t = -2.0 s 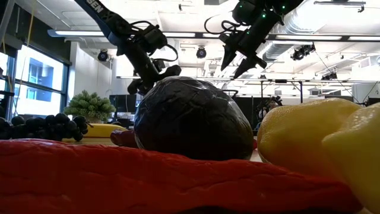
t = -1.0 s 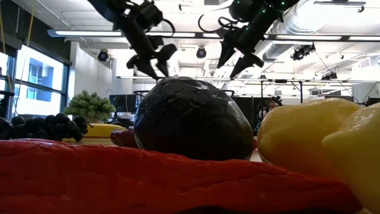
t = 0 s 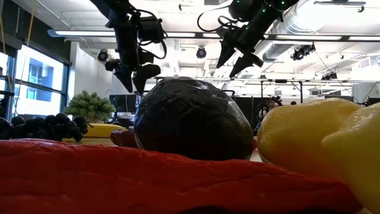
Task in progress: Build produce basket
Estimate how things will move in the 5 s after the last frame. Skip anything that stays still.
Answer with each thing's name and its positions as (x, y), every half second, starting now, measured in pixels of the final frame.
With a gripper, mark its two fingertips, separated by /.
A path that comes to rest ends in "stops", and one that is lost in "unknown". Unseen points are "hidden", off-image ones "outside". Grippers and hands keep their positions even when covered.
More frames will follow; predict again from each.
yellow lemon: (318, 140) (318, 140) (318, 140) (318, 140) (318, 140) (318, 140) (318, 140) (318, 140) (318, 140) (315, 140) (307, 139)
robot's left gripper: (131, 92)/(140, 95) (134, 93)/(144, 95) (130, 81)/(139, 82) (127, 60)/(135, 57) (128, 48)/(135, 42) (127, 45)/(134, 38) stops
robot's right gripper: (218, 69)/(229, 76) (218, 69)/(229, 76) (217, 64)/(227, 74) (224, 52)/(235, 67) (255, 38)/(263, 59) (283, 12)/(273, 42) outside/(259, 12) outside/(260, 45) (334, 71)/(275, 104) (353, 107)/(286, 130) (353, 146)/(290, 157)

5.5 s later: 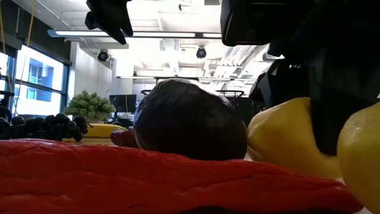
yellow lemon: (300, 139) (271, 111) (242, 84) (214, 56) (214, 77) (219, 94) hidden hidden hidden hidden hidden
dark avocado: (189, 122) (191, 122) (193, 122) (194, 122) (198, 122) stops
robot's left gripper: (127, 45)/(134, 39) (127, 45)/(134, 38) (128, 45)/(135, 38) (127, 45)/(134, 37) (127, 45)/(134, 37) (116, 52)/(129, 45) (101, 68)/(113, 63) (87, 84)/(99, 83) (66, 100)/(80, 101) (55, 113)/(69, 116) (50, 125)/(63, 131)
robot's right gripper: (321, 151)/(300, 156) (306, 120)/(296, 127) (230, 78)/(232, 81) (214, 60)/(217, 62) (211, 75)/(214, 76) (221, 97)/(223, 98) (222, 99)/(226, 101) (223, 94)/(227, 96) (224, 84)/(228, 86) stops

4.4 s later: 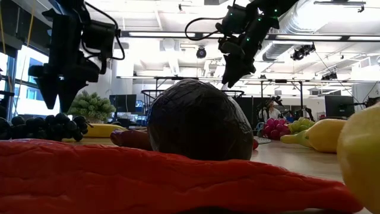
yellow banana: (88, 131) (88, 131) (88, 131) (94, 125) (95, 109) (105, 82) (121, 64) (132, 56) (143, 49) (154, 42) (164, 36)
robot's left gripper: (53, 110)/(67, 113) (51, 122)/(65, 127) (48, 133)/(58, 140) (62, 132)/(67, 135) (67, 111)/(71, 114) (72, 81)/(75, 82) (101, 63)/(105, 63) (123, 60)/(127, 61) (131, 56)/(130, 58) (149, 47)/(146, 50) (165, 38)/(161, 42)
robot's right gripper: (224, 83)/(229, 87) (223, 83)/(229, 87) (224, 83)/(229, 87) (224, 83)/(229, 87) (224, 84)/(230, 87) (224, 84)/(230, 87) (224, 84)/(230, 87) (223, 83)/(230, 87) (206, 64)/(213, 75) (191, 36)/(195, 52) (180, 12)/(183, 32)

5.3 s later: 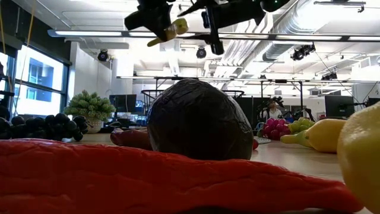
yellow banana: (170, 32) (176, 30) (179, 34) (187, 43) (196, 52) (205, 62) (206, 54) (210, 61) (210, 76) (208, 85) (207, 87)
robot's left gripper: (170, 36)/(167, 41) (177, 31)/(174, 36) (178, 30)/(174, 37) (173, 27)/(172, 37) (166, 27)/(169, 35) (156, 31)/(160, 34) (151, 36)/(155, 38) (146, 38)/(151, 41) (143, 40)/(149, 42) stops
robot's right gripper: (179, 17)/(183, 37) (180, 21)/(183, 34) (181, 26)/(183, 34) (190, 51)/(194, 57) (201, 62)/(205, 67) (203, 54)/(206, 58) (204, 46)/(207, 49) (210, 59)/(211, 62) (207, 74)/(208, 78) (208, 88)/(211, 92) (209, 85)/(212, 90)

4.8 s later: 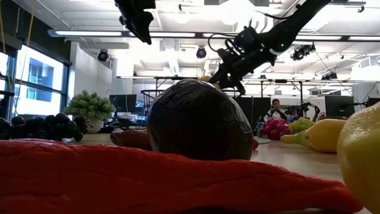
robot's left gripper: (143, 40)/(148, 43) (143, 40)/(149, 43) (143, 41)/(148, 43) (137, 52)/(143, 50) (132, 64)/(136, 62) (110, 74)/(112, 69) (107, 63)/(106, 53) (99, 50)/(101, 28) (62, 46)/(77, 24) outside/(19, 59) outside
robot's right gripper: (208, 84)/(211, 88) (211, 89)/(217, 95) (213, 85)/(219, 92) (225, 68)/(232, 75) (233, 56)/(241, 64) (232, 54)/(241, 62) (233, 52)/(242, 60) (244, 58)/(253, 66) (246, 58)/(254, 66) stops

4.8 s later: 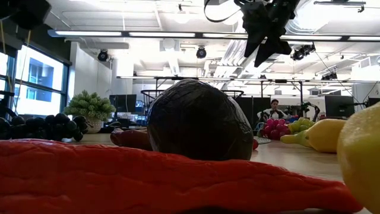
long dark eggplant: hidden hidden hidden hidden (88, 70) (125, 66) (159, 63) (166, 71) (167, 85) (167, 94) hidden
robot's left gripper: outside outside outside outside (81, 89)/(90, 86) (142, 70)/(148, 66) (168, 62)/(172, 57) (167, 59)/(171, 56) (168, 88)/(172, 86) (166, 95)/(173, 93) (165, 92)/(174, 89)
robot's right gripper: (247, 58)/(255, 66) (248, 58)/(256, 66) (249, 58)/(256, 66) (249, 58)/(256, 66) (250, 55)/(257, 64) (251, 55)/(258, 64) (250, 57)/(259, 65) (249, 59)/(260, 67) (248, 60)/(260, 67) (249, 59)/(261, 66) (251, 54)/(263, 63)

